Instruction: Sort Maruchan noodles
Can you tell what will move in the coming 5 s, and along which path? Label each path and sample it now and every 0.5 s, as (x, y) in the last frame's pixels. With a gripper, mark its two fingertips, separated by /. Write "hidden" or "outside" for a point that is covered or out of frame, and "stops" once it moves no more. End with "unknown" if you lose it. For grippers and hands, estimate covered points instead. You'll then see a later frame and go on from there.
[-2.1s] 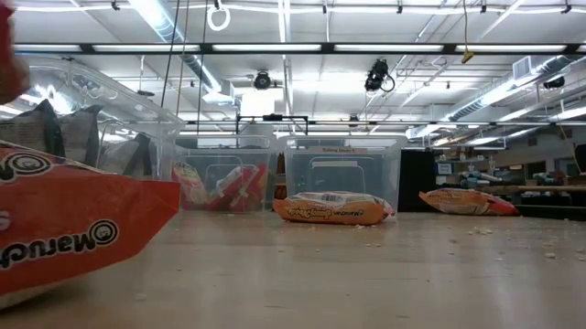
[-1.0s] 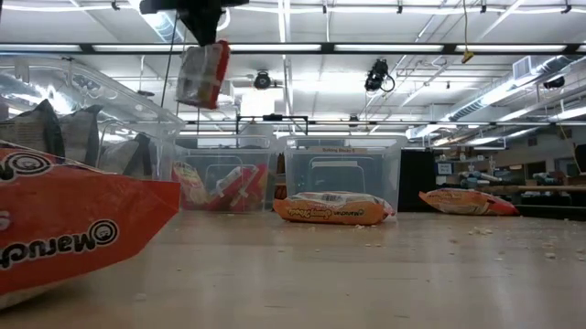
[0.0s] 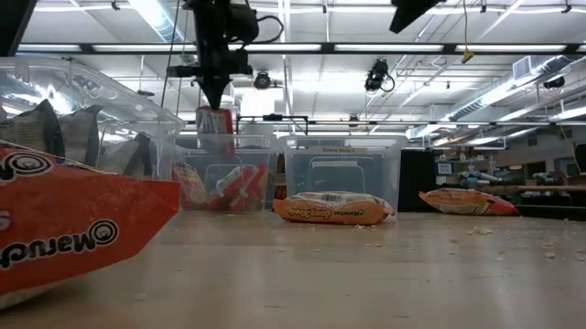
red Maruchan noodle packet: (215, 133) (223, 146) (230, 160) (217, 161) (204, 163) (204, 163) (203, 163) (202, 163) (200, 169) stops
robot's left gripper: (216, 109)/(216, 109) (217, 138)/(217, 138) (241, 140)/(241, 140) (232, 143)/(238, 142) (214, 139)/(233, 138) (200, 113)/(224, 112) (188, 115)/(212, 115) (164, 130)/(190, 133) (193, 146)/(216, 141) (190, 152)/(214, 148) (181, 160)/(206, 158)
robot's right gripper: (400, 3)/(398, 30) outside outside outside outside outside outside outside outside stops

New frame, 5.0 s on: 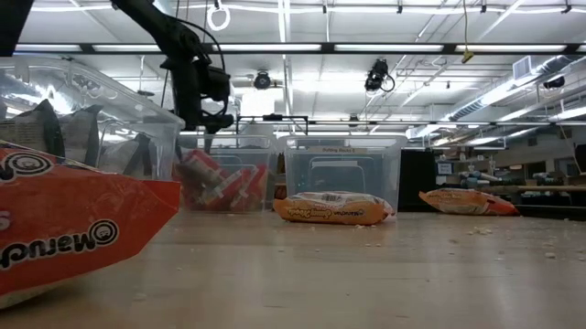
red Maruchan noodle packet: (201, 171) (198, 173) (188, 166) (200, 178) (210, 187) (208, 188) (205, 188) (196, 188) (184, 188) stops
red Maruchan noodle packet: (249, 188) (250, 188) (252, 188) (272, 186) (287, 184) (284, 184) (281, 184) (268, 184) (251, 184) (246, 184) (243, 184)
red Maruchan noodle packet: (227, 189) (229, 189) (231, 189) (252, 187) (269, 185) (266, 185) (263, 185) (250, 185) (230, 185) (226, 185) (223, 185)
red Maruchan noodle packet: (190, 190) (191, 192) (196, 195) (216, 193) (232, 191) (231, 192) (230, 192) (219, 192) (201, 192) (197, 192) (194, 192)
clear plastic bin with red packets: (223, 174) (223, 174) (224, 174) (237, 173) (247, 172) (245, 172) (243, 172) (232, 172) (215, 172) (211, 172) (209, 172)
empty clear plastic bin with label: (342, 175) (342, 175) (344, 175) (366, 174) (383, 174) stops
robot's left gripper: (181, 160)/(206, 158) (194, 163)/(202, 163) (181, 144)/(182, 144) (198, 169)/(200, 170) (226, 166)/(237, 167) (202, 159)/(219, 164) (201, 174)/(211, 179) (188, 168)/(188, 168) (160, 158)/(160, 159) (161, 165)/(171, 169) (162, 169)/(175, 173)

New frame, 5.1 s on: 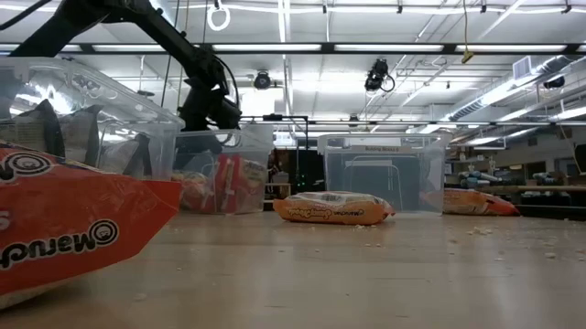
red Maruchan noodle packet: (180, 188) (179, 189) (177, 190) (175, 191) (174, 193) (173, 194) (170, 195) (169, 195) stops
red Maruchan noodle packet: (223, 185) (221, 185) (219, 185) (217, 185) (217, 185) (216, 184) (213, 183) stops
red Maruchan noodle packet: (194, 192) (192, 192) (190, 192) (188, 194) (188, 197) (187, 198) (183, 198) stops
clear plastic bin with red packets: (209, 172) (207, 172) (204, 171) (201, 171) (201, 171) (199, 170) (194, 168) (194, 169) stops
clear plastic bin with dark packets: (81, 146) (81, 146) (81, 146) (81, 146) (81, 146) (79, 145) (74, 143) (74, 142) (73, 142) (70, 141) (68, 140)
robot's left gripper: (162, 170)/(173, 174) (172, 174)/(180, 178) (167, 167)/(168, 167) (183, 163)/(185, 164) (184, 164)/(194, 166) (172, 171)/(187, 175) (168, 176)/(184, 180) (187, 158)/(202, 163) (167, 175)/(182, 180) (177, 169)/(193, 174) (171, 171)/(188, 175)

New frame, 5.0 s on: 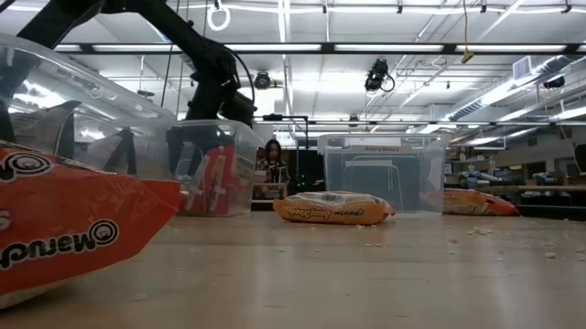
red Maruchan noodle packet: (232, 180) (232, 180) (232, 181) (228, 181) (225, 181) (222, 180) (221, 180) (218, 181) (210, 181) (194, 180) (190, 180)
red Maruchan noodle packet: (210, 183) (209, 183) (209, 183) (204, 183) (200, 183) (197, 183) (196, 183) (194, 183) (187, 183) (172, 183) hidden
clear plastic bin with red packets: (190, 167) (190, 168) (190, 168) (187, 168) (185, 168) (183, 167) (182, 167) (179, 168) (175, 168) (166, 169) (164, 169)
robot's left gripper: (171, 171)/(188, 175) (177, 149)/(192, 153) (157, 181)/(175, 185) (145, 177)/(161, 182) (133, 186)/(148, 193) (148, 173)/(148, 173) (157, 179)/(167, 181) (145, 189)/(163, 193) (148, 202)/(157, 204) (154, 160)/(155, 160) (157, 138)/(157, 138)

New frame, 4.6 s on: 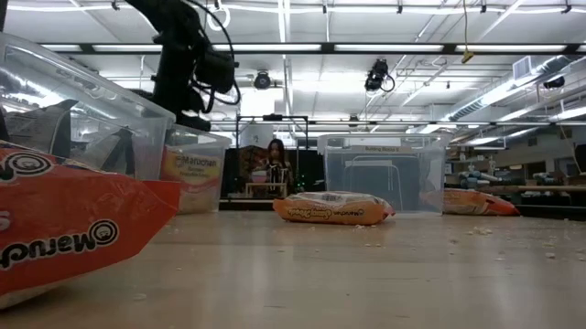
red Maruchan noodle packet: (190, 180) (190, 180) (191, 180) (189, 181) (189, 181) (187, 181) (182, 183) (180, 186) (178, 189) stops
robot's left gripper: (157, 151)/(157, 151) (157, 142)/(157, 142) (142, 163)/(144, 165) (128, 168)/(133, 174) (137, 153)/(151, 158) (185, 146)/(199, 144) (166, 164)/(176, 166) (156, 149)/(168, 150) (221, 111)/(233, 104) (218, 149)/(231, 146) (240, 135)/(250, 128)
robot's right gripper: outside outside outside outside outside outside outside outside outside outside (399, 14)/(399, 34)

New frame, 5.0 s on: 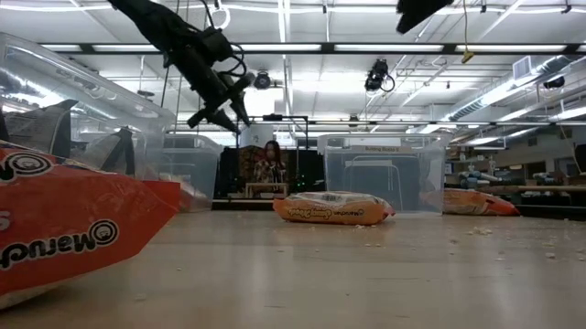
orange-red Saucy Noods packet: (334, 208) (334, 208) (334, 208) (383, 211) (445, 213) (506, 216) (523, 216) (528, 216) (534, 216) stops
robot's left gripper: (240, 135)/(250, 128) (256, 44)/(261, 33) outside outside outside outside outside outside outside outside outside
robot's right gripper: (399, 14)/(399, 34) (343, 115)/(339, 115) (321, 191)/(322, 177) (454, 210)/(447, 200) (480, 177)/(531, 174) (379, 182)/(426, 206) (386, 99)/(425, 118) (398, 179)/(429, 175) outside (510, 181)/(535, 160) (540, 212)/(570, 185)

